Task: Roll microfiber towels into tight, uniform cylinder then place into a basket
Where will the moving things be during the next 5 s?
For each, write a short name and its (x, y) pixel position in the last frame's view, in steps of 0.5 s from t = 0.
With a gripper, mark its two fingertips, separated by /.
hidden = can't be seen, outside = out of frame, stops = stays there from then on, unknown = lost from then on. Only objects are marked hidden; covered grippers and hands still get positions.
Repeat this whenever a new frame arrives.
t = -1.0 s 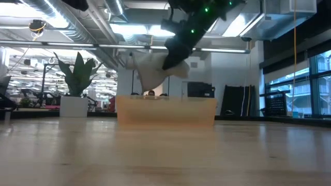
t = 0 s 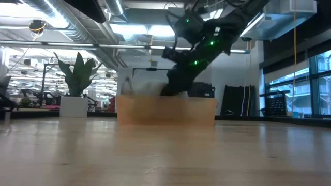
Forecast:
white microfiber towel: (154, 98) (156, 104) (158, 109) stops
robot's left gripper: (103, 21)/(102, 21) (102, 22)/(100, 22) (102, 22)/(100, 22) (102, 22)/(100, 22) (96, 25)/(93, 24) (96, 26)/(92, 25) (105, 3)/(105, 3) outside outside (72, 10)/(72, 10) (73, 30)/(73, 30)
robot's right gripper: (160, 95)/(161, 94) (163, 109)/(164, 107) (163, 110)/(164, 108) (163, 109)/(165, 104) (169, 94)/(171, 92) (174, 72)/(175, 69) (183, 31)/(183, 31) outside (256, 12)/(256, 13) (268, 42)/(267, 42) (273, 59)/(273, 59)

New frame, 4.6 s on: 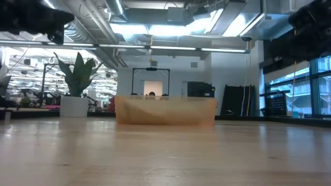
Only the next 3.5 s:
robot's left gripper: (72, 14)/(72, 14) (74, 31)/(74, 31) (77, 33)/(77, 32) stops
robot's right gripper: (269, 47)/(268, 48) (274, 59)/(273, 59) (280, 65)/(279, 65) stops

